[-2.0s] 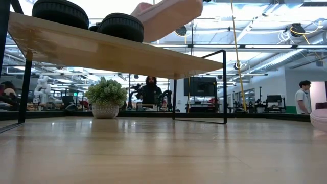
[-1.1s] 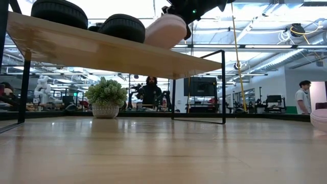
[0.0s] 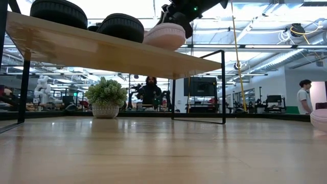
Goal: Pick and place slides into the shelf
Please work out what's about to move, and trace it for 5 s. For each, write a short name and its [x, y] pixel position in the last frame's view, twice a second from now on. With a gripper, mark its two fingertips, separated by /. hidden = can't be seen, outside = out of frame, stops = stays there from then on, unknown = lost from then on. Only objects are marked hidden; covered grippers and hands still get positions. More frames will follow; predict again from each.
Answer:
pink slide sandal: [162, 38] [162, 37] [166, 40] [168, 42] stops
robot's right gripper: [148, 37]/[148, 36] [148, 38]/[148, 38] [149, 40]/[149, 39] [149, 40]/[149, 39] [150, 41]/[149, 39] [155, 26]/[154, 22] [250, 1]/[234, 3] outside outside outside outside

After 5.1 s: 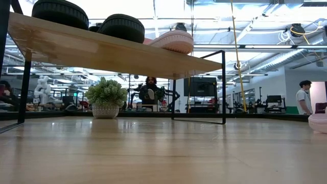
pink slide sandal: [319, 122] [318, 104] [278, 8] [199, 10] [196, 22] [194, 39] [196, 49] [197, 52] stops
robot's right gripper: outside outside outside [190, 0]/[190, 0] [180, 34]/[180, 34] [173, 45]/[173, 45] [174, 48]/[174, 48] [174, 52]/[174, 52] [172, 52]/[172, 52] [171, 49]/[170, 47] [172, 48]/[170, 43]

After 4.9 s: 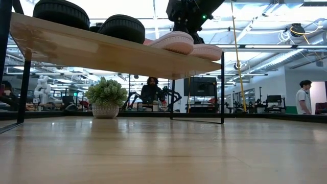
robot's right gripper: [172, 48]/[170, 43] [174, 50]/[171, 42] [173, 50]/[170, 42] [172, 48]/[170, 40] [170, 48]/[168, 40] [173, 51]/[170, 43] [176, 54]/[172, 46] [178, 53]/[174, 45] [181, 46]/[177, 39] [183, 20]/[181, 12] [176, 19]/[176, 18]

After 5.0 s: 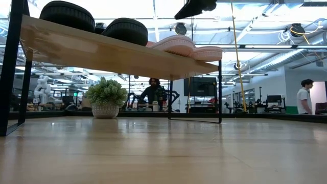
robot's right gripper: [176, 19]/[176, 18] [178, 21]/[178, 21] [168, 34]/[168, 34] [166, 48]/[166, 48] [165, 51]/[165, 51] [163, 54]/[163, 54] [169, 63]/[169, 63] [160, 54]/[160, 54] [177, 32]/[177, 32] [186, 50]/[186, 50] [182, 52]/[182, 52]

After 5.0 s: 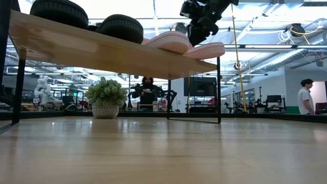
pink slide sandal: [165, 43] [150, 37] stops
pink slide sandal: [200, 52] [193, 45] stops
wooden shelf with black metal frame: [103, 54] [88, 49] stops
robot's left gripper: outside outside outside outside outside outside outside outside outside [58, 0]/outside [62, 7]/[61, 4]
robot's right gripper: [182, 52]/[182, 52] [176, 54]/[176, 54] [176, 47]/[176, 47] outside outside outside [203, 2]/[203, 2] [219, 11]/[219, 11] [231, 9]/[231, 9] [228, 11]/[228, 11] [224, 14]/[224, 14]

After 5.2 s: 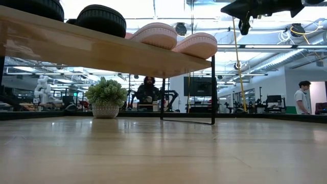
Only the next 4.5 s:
robot's left gripper: [63, 8]/[63, 5] outside [75, 2]/[75, 1] [71, 11]/[71, 10] [63, 20]/[62, 18] [61, 13]/[60, 12] [61, 30]/[61, 29] [60, 38]/[60, 37] [64, 41]/[64, 41] [69, 39]/[69, 39]
robot's right gripper: [221, 10]/[221, 10] [216, 11]/[216, 11] [218, 10]/[218, 10] [226, 17]/[226, 17] [227, 25]/[227, 25] [225, 23]/[225, 23] [229, 36]/[229, 36] [235, 42]/[235, 42] [237, 38]/[237, 38] [237, 38]/[237, 38]

